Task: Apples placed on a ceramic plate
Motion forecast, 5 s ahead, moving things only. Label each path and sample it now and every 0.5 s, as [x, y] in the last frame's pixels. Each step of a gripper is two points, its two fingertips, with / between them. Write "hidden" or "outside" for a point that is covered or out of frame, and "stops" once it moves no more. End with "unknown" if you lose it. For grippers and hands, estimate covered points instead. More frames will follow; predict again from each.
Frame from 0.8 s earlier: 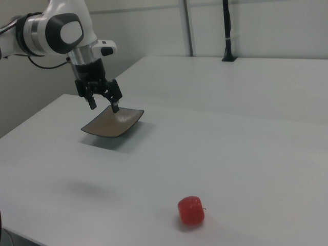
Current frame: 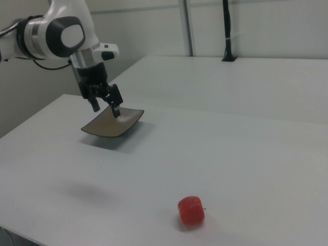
red apple: [191, 211] [191, 211] [191, 211] [191, 211] [192, 212] [192, 212] [175, 186] [152, 150] [133, 121] [126, 121] [119, 121]
gripper: [117, 116]/[99, 111] [150, 138]/[139, 125] [180, 176]/[172, 158] [189, 200]/[183, 180] [196, 212]/[190, 192] [197, 220]/[192, 204] [197, 207]/[192, 193] [168, 151]/[165, 138] [136, 124]/[132, 113] [120, 121]/[115, 109] [119, 122]/[112, 107]

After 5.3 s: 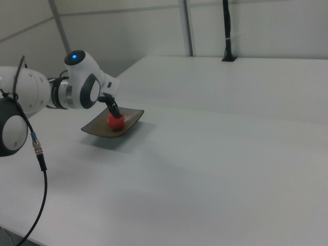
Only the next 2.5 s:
gripper: [120, 117]/[113, 101] [119, 123]/[107, 114] [125, 131]/[106, 127] [130, 121]/[112, 116] [133, 118]/[114, 112] [133, 118]/[114, 112]

